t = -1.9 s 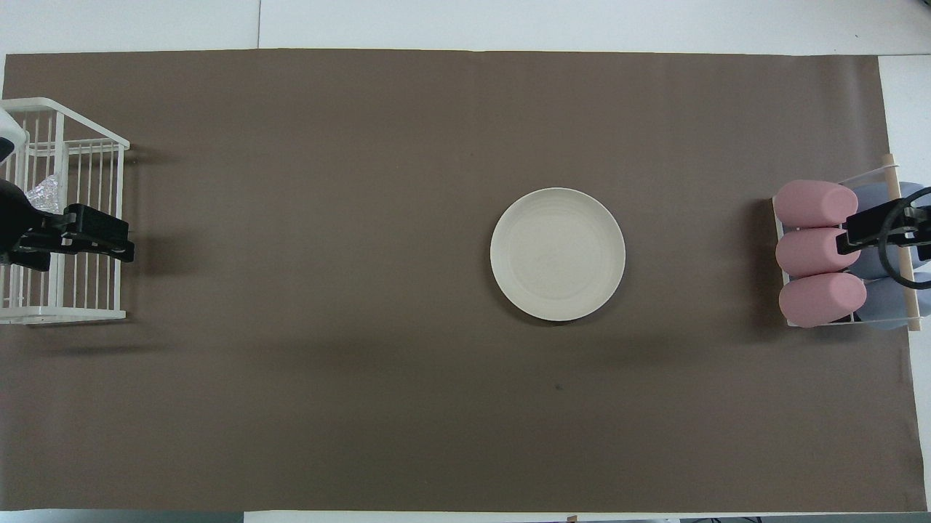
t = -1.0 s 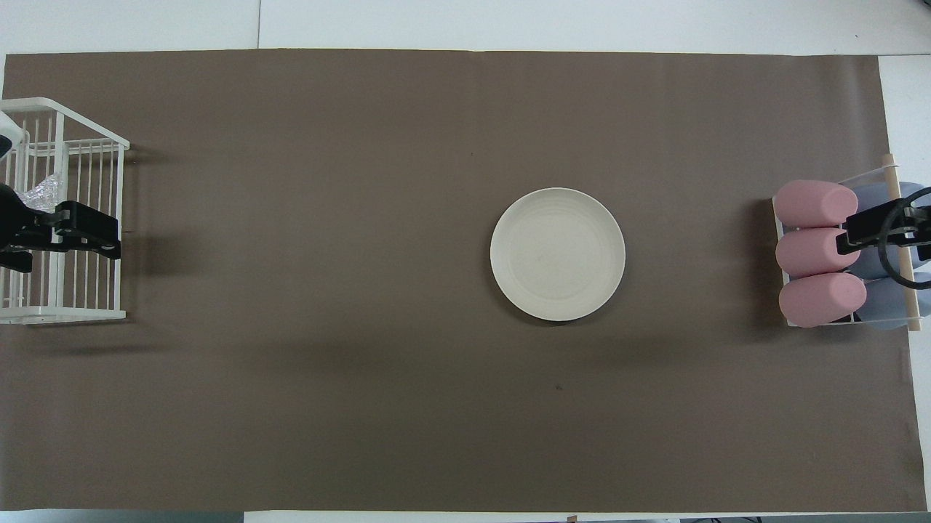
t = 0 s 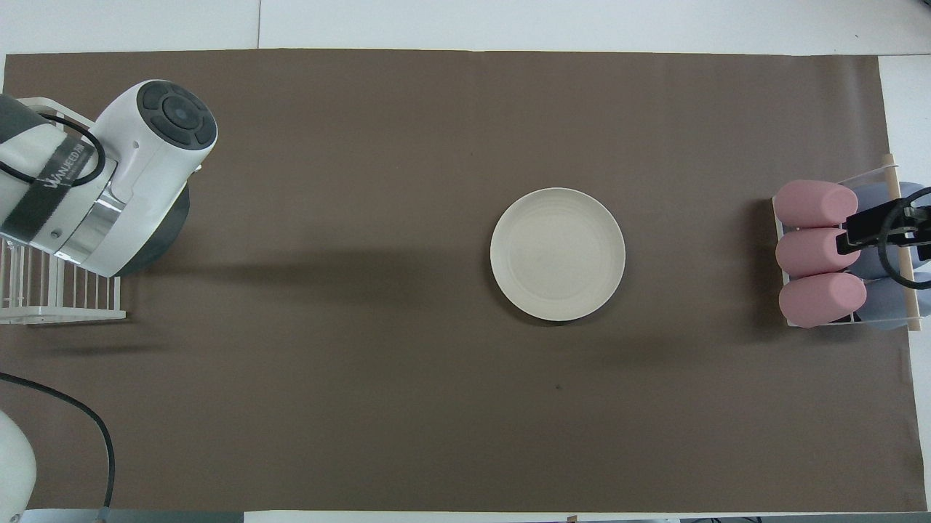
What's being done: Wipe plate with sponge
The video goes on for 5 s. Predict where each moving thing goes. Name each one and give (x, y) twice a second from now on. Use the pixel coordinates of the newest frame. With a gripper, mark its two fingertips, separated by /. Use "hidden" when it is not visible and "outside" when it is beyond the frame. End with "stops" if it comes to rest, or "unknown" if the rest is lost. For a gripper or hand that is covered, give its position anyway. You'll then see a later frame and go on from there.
silver mesh sponge: hidden hidden (28, 214) (28, 214) (28, 214) (28, 214) (30, 213) (54, 225) (130, 249) (170, 270) (254, 309)
robot's left gripper: (104, 224)/(24, 203) (89, 206)/(15, 181) (85, 195)/(11, 170) (82, 195)/(7, 171) (68, 200)/(7, 181) (70, 199)/(10, 180) (46, 192)/(38, 190) (56, 198)/(51, 198) (120, 217)/(115, 218) (160, 228)/(158, 231) (236, 283)/(236, 285)
robot's right gripper: (919, 250)/(842, 244) (919, 250)/(842, 244) (919, 250)/(842, 244) (919, 250)/(842, 244) (919, 250)/(842, 244) (919, 250)/(842, 244) (919, 250)/(842, 244) (919, 250)/(842, 244) outside/(866, 245) (924, 242)/(847, 220) (838, 263)/(770, 213)

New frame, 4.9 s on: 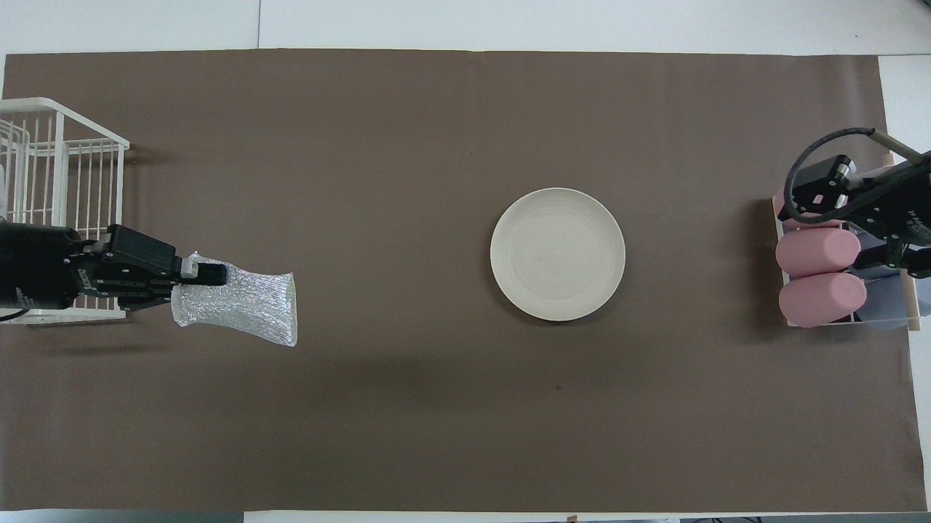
silver mesh sponge: (236, 301) (341, 347) (383, 365) (401, 374) (413, 379) stops
robot's left gripper: (221, 274)/(221, 276) (327, 322)/(327, 323) (365, 341)/(366, 341) (385, 345)/(385, 345) (399, 356)/(400, 356) stops
robot's right gripper: (855, 257)/(783, 213) (746, 294)/(697, 223) (640, 347)/(607, 264) (573, 410)/(540, 322) (537, 409)/(513, 320) (490, 411)/(475, 322) (459, 454)/(449, 367) (452, 446)/(444, 361) (452, 440)/(442, 358) (453, 428)/(443, 348) (448, 407)/(442, 356)

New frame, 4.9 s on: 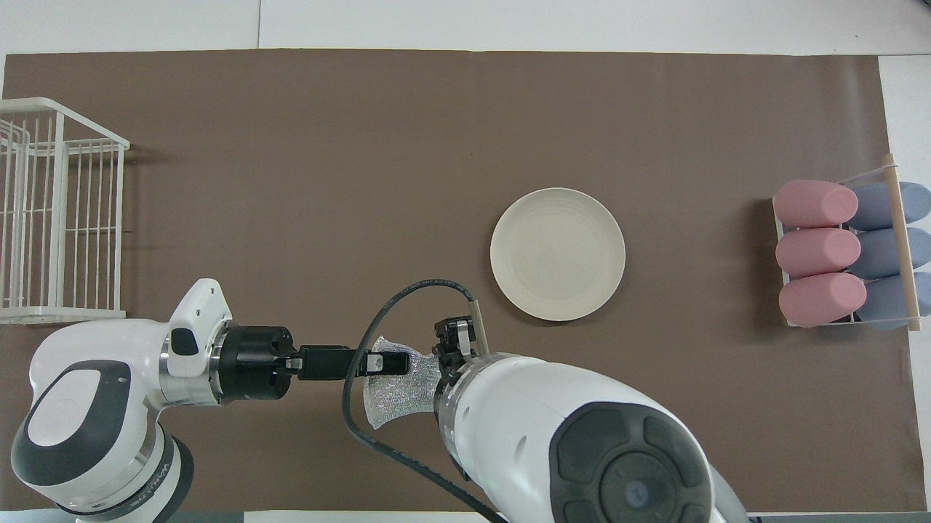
silver mesh sponge: (415, 384) (413, 384) (414, 384) (452, 361) (535, 297) (527, 277) (526, 279) (561, 266) (536, 280) (542, 279) (568, 266)
robot's left gripper: (405, 360)/(406, 360) (405, 360)/(406, 360) (397, 360)/(403, 362) (384, 357)/(395, 363) (391, 356)/(386, 361) (381, 375)/(356, 372) (328, 377)/(292, 369) (263, 347)/(219, 347) (247, 340)/(196, 345) stops
robot's right gripper: (450, 415)/(442, 350) (444, 385)/(441, 367) (448, 370)/(447, 366) (471, 356)/(470, 351) (569, 279)/(567, 275) (544, 262)/(543, 259) (542, 270)/(541, 267) (583, 252)/(581, 249) (563, 260)/(562, 257) (549, 267)/(547, 264) (597, 247)/(595, 245)

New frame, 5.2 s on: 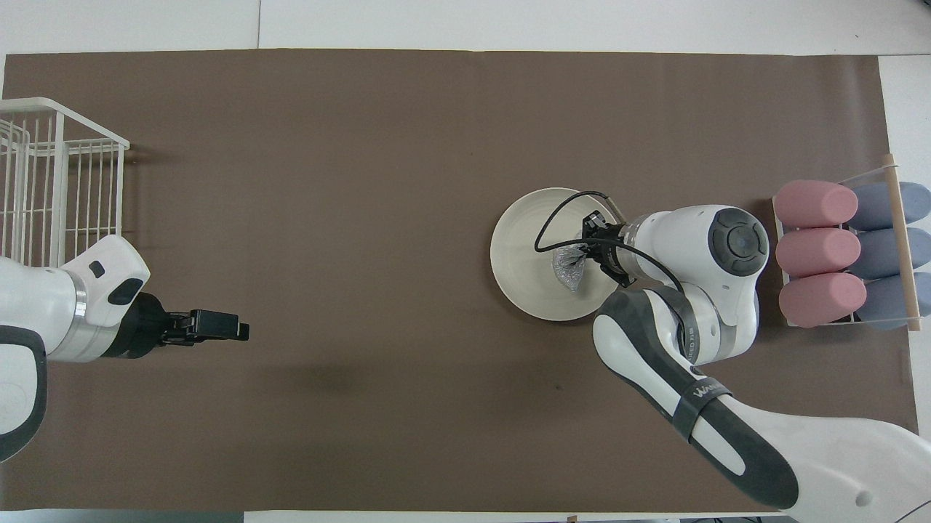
silver mesh sponge: (572, 264) (516, 289) (516, 290) (518, 307) (481, 353) (449, 375) (452, 373) (454, 370) (457, 369) (466, 368) (444, 360)
robot's left gripper: (244, 331)/(193, 337) (239, 328)/(188, 335) (238, 323)/(187, 332) (277, 320)/(231, 335) (329, 295)/(307, 319) (397, 325)/(380, 338) (421, 346)/(404, 353) (443, 351)/(429, 355) (449, 355)/(447, 356) (448, 355)/(447, 355) (421, 344)/(420, 345)
robot's right gripper: (584, 251)/(583, 249) (534, 276)/(532, 273) (536, 271)/(535, 268) (548, 297)/(546, 293) (518, 347)/(517, 343) (489, 371)/(488, 367) (493, 367)/(492, 363) (495, 366)/(494, 361) (496, 365)/(495, 360) (534, 366)/(508, 315) (692, 281)/(627, 236)

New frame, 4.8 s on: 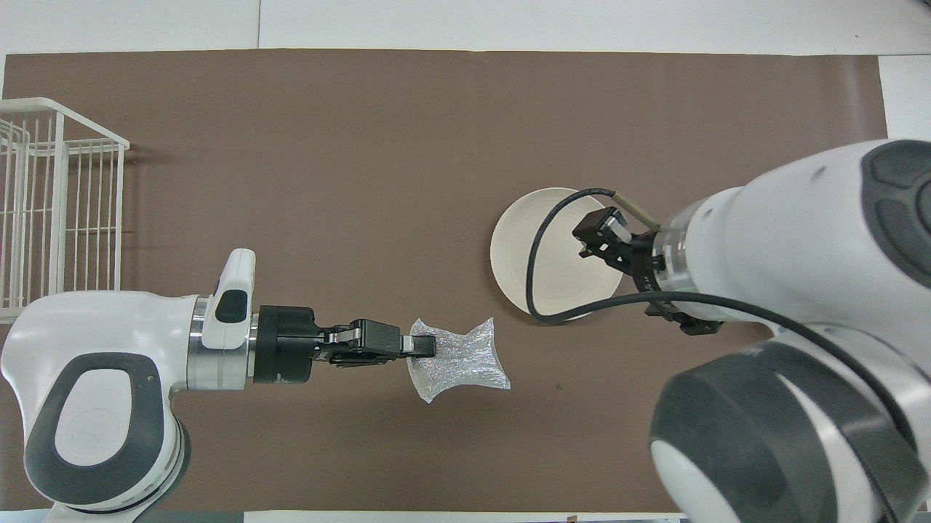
silver mesh sponge: (458, 360) (413, 358) (370, 342) (288, 361) (211, 363) (113, 334) hidden hidden (32, 224) stops
robot's left gripper: (434, 344)/(433, 345) (393, 343)/(391, 344) (356, 326)/(353, 327) (285, 342)/(281, 343) (214, 342)/(209, 343) (135, 316)/(130, 316) (46, 265)/(41, 264) outside (38, 208)/(34, 206) (51, 213)/(47, 212) (59, 213)/(40, 208)
robot's right gripper: (645, 305)/(586, 252) (755, 250)/(682, 228) (767, 255)/(692, 255) (789, 234)/(716, 241) (849, 225)/(772, 239) (889, 235)/(809, 244) (914, 233)/(835, 237) stops

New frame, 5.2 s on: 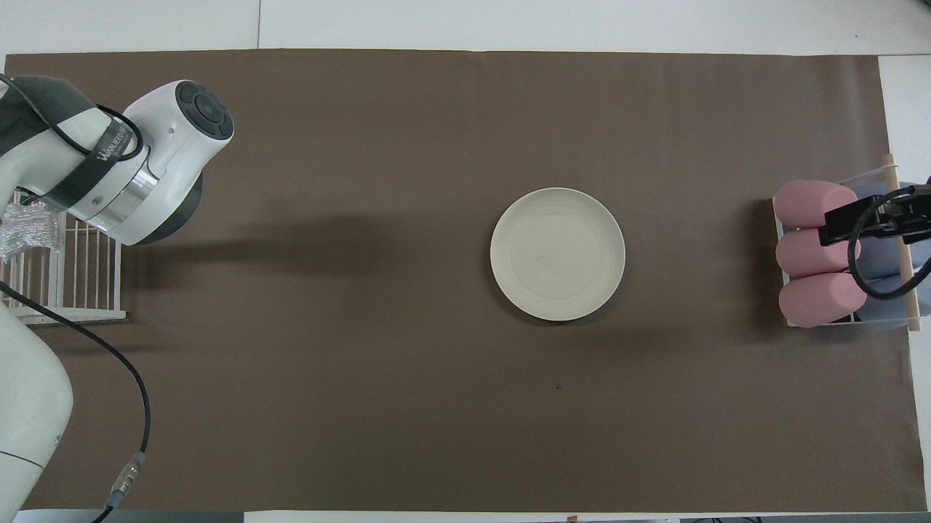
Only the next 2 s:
robot's left gripper: (72, 213)/(23, 199) (81, 219)/(3, 199) (95, 225)/(7, 224) (84, 244)/outside (102, 257)/(24, 275)

